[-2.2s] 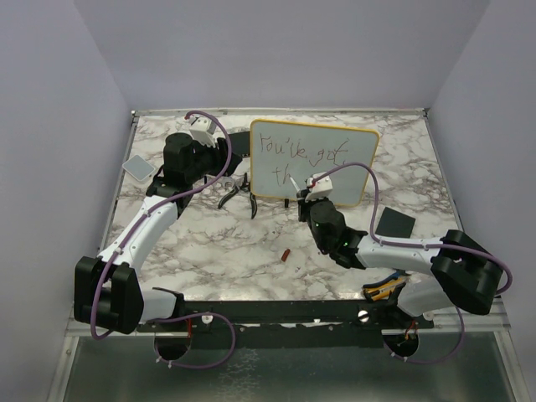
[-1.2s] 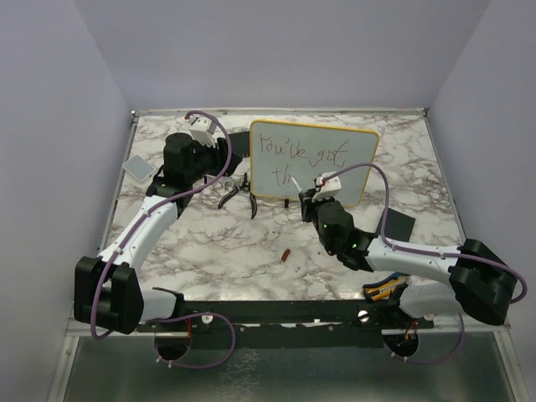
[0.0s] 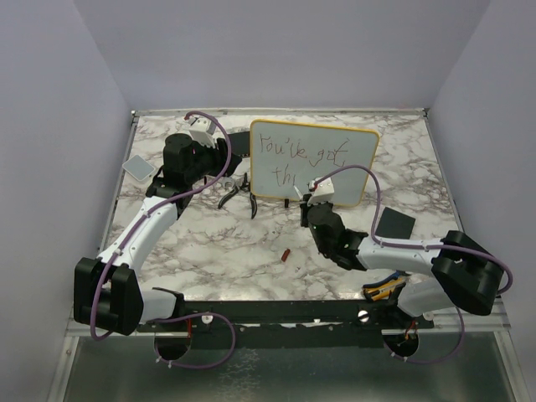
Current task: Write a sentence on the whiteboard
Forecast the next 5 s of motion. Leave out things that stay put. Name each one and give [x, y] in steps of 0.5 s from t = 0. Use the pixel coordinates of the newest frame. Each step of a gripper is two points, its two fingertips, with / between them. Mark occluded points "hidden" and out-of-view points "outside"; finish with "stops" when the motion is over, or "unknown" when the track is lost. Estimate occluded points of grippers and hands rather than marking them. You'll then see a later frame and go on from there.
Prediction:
white marker pen: [302, 199] [303, 194] [303, 188] [305, 185] [310, 195] [314, 193] [310, 191] [307, 196] [308, 199] stops
robot's right gripper: [303, 200]/[305, 199] [304, 191]/[306, 191] [304, 188]/[306, 187] [303, 187]/[305, 186] [310, 196]/[312, 196] [315, 194]/[317, 193] [312, 191]/[314, 191] [307, 196]/[309, 195] [314, 199]/[316, 199] [314, 204]/[316, 204] [305, 201]/[307, 201]

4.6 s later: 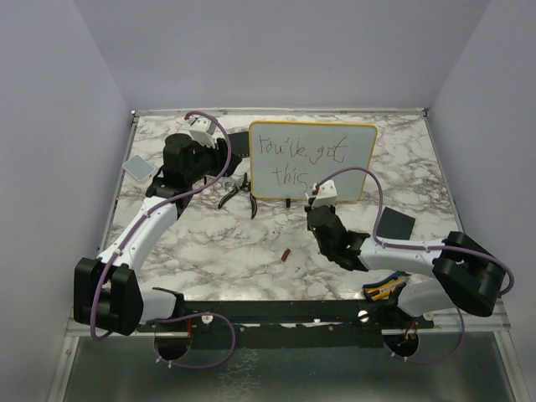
white marker pen: [310, 203] [306, 200] [318, 203] [322, 205] [322, 207] [329, 215] [336, 223] [338, 225] [339, 226] [337, 229] [334, 223]
robot's left gripper: [230, 155]/[240, 157] [230, 155]/[240, 157] [230, 155]/[240, 157] [230, 155]/[240, 157] [230, 154]/[240, 157] [251, 165]/[262, 169] [281, 225]/[291, 231] [286, 251]/[297, 258] [281, 254]/[291, 260] [285, 254]/[285, 254] [279, 216]/[279, 216]
robot's right gripper: [312, 205]/[314, 204] [306, 197]/[309, 197] [321, 204]/[324, 204] [322, 204]/[324, 204] [323, 202]/[325, 202] [330, 207]/[332, 207] [336, 224]/[338, 223] [339, 225]/[341, 225] [340, 226]/[342, 226] [338, 228]/[340, 228] [333, 222]/[335, 222]

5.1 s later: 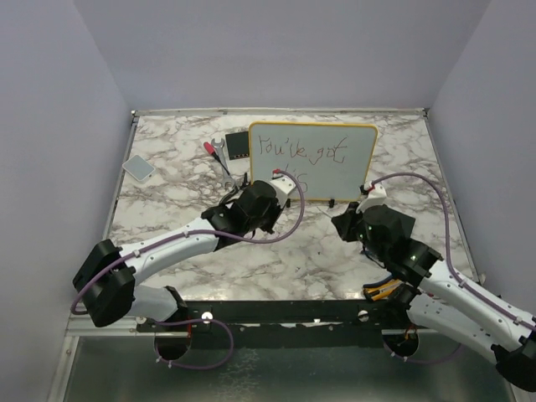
white marker pen: [333, 219] [322, 214] [317, 227] [313, 233] [311, 237] [311, 236] [313, 235] [312, 237] [310, 238] [309, 242] [310, 246]
red marker cap: hidden [276, 225] [281, 240] [281, 241] [281, 241] [280, 241] [280, 241] [279, 242] [276, 244] [277, 251] [281, 255]
robot's left gripper: [278, 215]/[278, 215] [274, 228]/[274, 228] [279, 244]/[279, 244] [278, 245]/[278, 245] [277, 245]/[277, 245] [277, 245]/[277, 245] [277, 245]/[277, 245] [277, 245]/[277, 245] [277, 245]/[277, 245] [279, 250]/[279, 250] [281, 254]/[281, 254]
robot's right gripper: [335, 218]/[337, 218] [324, 214]/[325, 213] [318, 226]/[319, 225] [318, 232]/[318, 231] [316, 235]/[317, 234] [316, 235]/[317, 234] [318, 234]/[319, 233] [317, 235]/[318, 235] [317, 237]/[318, 236] [316, 241]/[317, 240] [317, 245]/[317, 245]

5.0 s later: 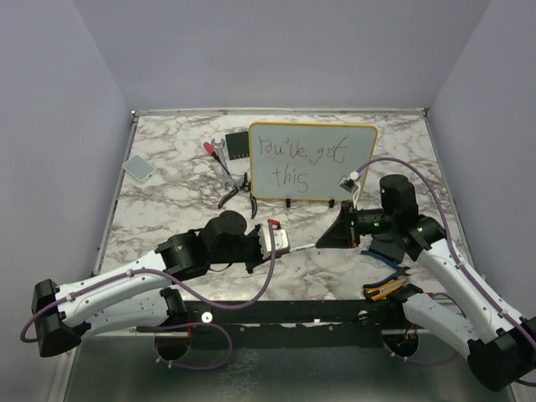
white marker pen: [310, 246] [307, 249] [304, 250] [301, 251] [294, 254] [286, 255] [290, 242] [291, 241] [289, 244] stops
red marker cap: [281, 255] [282, 256] [280, 257] [279, 259] [273, 261] [266, 263] [271, 244] [272, 239] stops
robot's left gripper: [281, 254]/[281, 254] [282, 259]/[282, 259] [280, 260]/[280, 260] [278, 259]/[278, 259] [273, 262]/[273, 262] [263, 266]/[263, 266] [263, 221]/[276, 242] [222, 191]/[245, 201] [195, 185]/[223, 188] [164, 183]/[195, 178] [141, 180]/[174, 170]
robot's right gripper: [317, 245]/[317, 244] [314, 247]/[314, 246] [308, 248]/[309, 247] [306, 249]/[306, 249] [299, 252]/[299, 252] [287, 256]/[287, 256] [294, 239]/[295, 238] [293, 242]/[294, 242] [291, 232]/[315, 229] [345, 191]/[372, 196] [382, 173]/[414, 181]

